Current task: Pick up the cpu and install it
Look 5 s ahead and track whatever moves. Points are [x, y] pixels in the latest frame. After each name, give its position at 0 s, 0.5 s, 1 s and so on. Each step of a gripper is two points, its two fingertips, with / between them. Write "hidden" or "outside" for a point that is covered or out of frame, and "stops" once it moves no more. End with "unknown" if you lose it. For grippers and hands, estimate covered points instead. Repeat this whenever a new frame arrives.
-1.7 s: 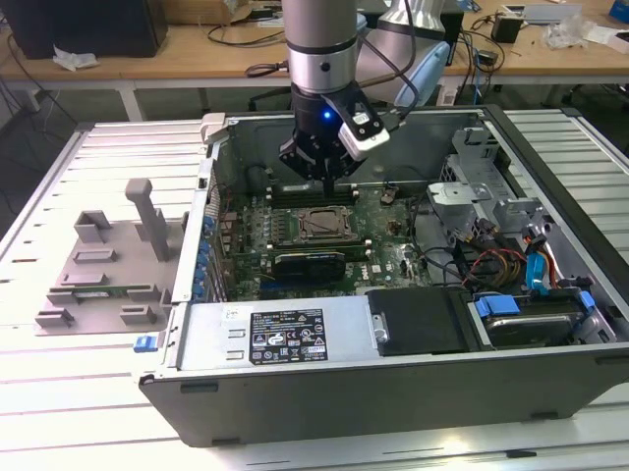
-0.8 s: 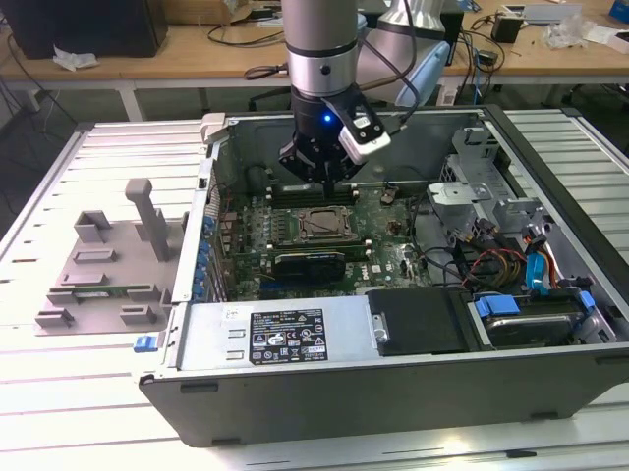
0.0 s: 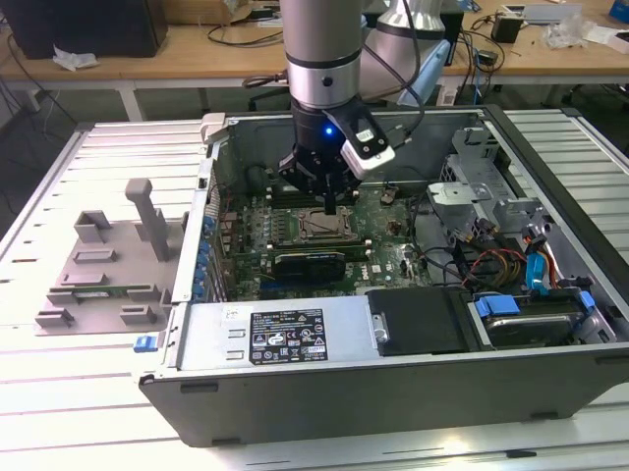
gripper: [331, 214]/[330, 214] [327, 217]/[326, 217] [327, 219]/[326, 219] [327, 222]/[326, 222] [326, 224]/[326, 224] [326, 228]/[326, 228] [324, 232]/[324, 232] [319, 234]/[319, 234] [314, 236]/[314, 236] [309, 240]/[309, 240] [307, 242]/[306, 242]

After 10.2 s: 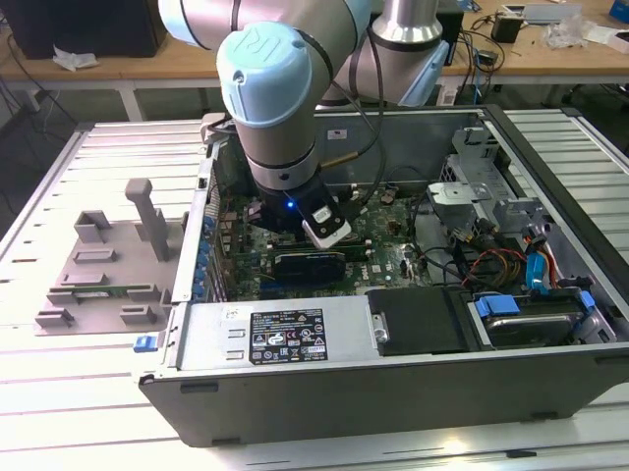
gripper: [302, 238]/[302, 238] [301, 238]/[300, 238] [299, 237]/[299, 237] [299, 237]/[299, 237] [299, 231]/[298, 231] [299, 221]/[298, 221] [298, 228]/[297, 228] [297, 234]/[297, 234] [302, 234]/[301, 234] [320, 233]/[320, 233] [323, 227]/[322, 227]

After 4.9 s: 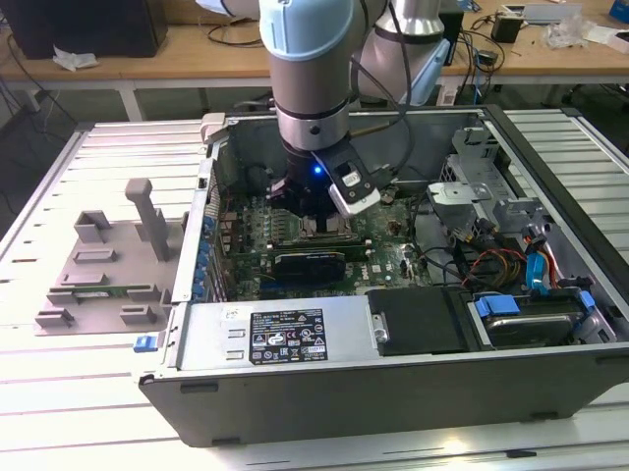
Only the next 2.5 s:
gripper: [323, 228]/[322, 228] [323, 221]/[322, 221] [325, 216]/[325, 216] [330, 215]/[329, 215] stops

